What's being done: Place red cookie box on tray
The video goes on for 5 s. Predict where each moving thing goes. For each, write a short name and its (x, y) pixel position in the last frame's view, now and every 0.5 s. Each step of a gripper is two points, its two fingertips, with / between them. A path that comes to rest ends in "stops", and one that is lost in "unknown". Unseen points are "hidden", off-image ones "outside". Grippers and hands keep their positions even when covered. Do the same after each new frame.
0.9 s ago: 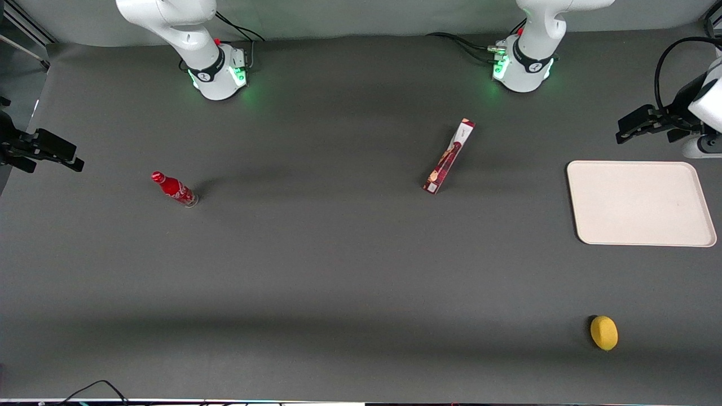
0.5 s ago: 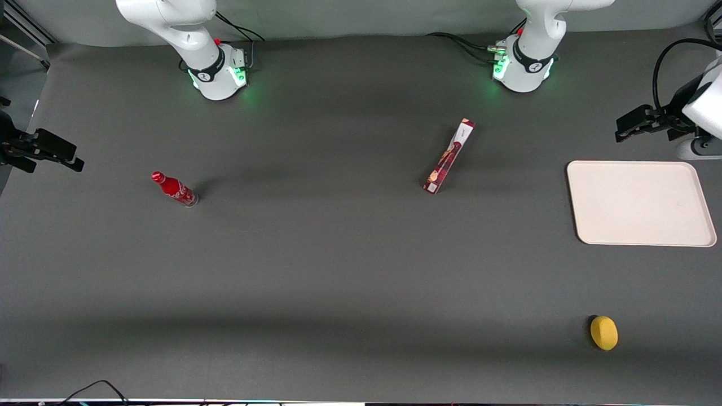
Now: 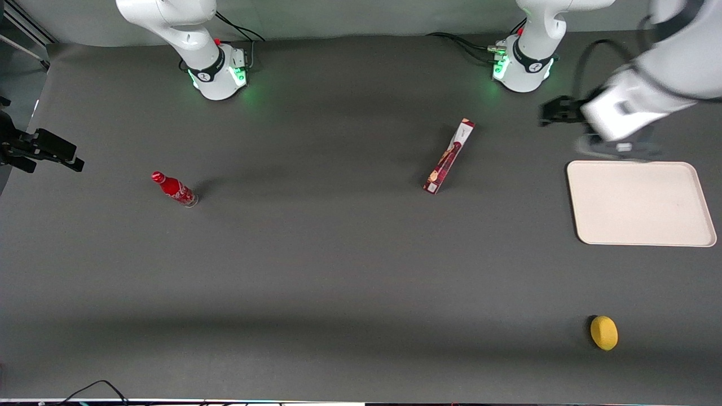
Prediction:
red cookie box: (449, 156) (449, 156) (449, 156) (449, 157) (482, 160) (595, 161) (691, 177) (708, 196) (698, 203) stops
gripper: (542, 122)/(584, 129) (441, 141)/(471, 151) (430, 152)/(456, 161) (438, 159)/(447, 161) (468, 169)/(471, 170) (591, 165)/(595, 165) (711, 183)/(716, 183) (710, 203)/(714, 203) (692, 206)/(715, 207) outside (675, 159)/(721, 163)

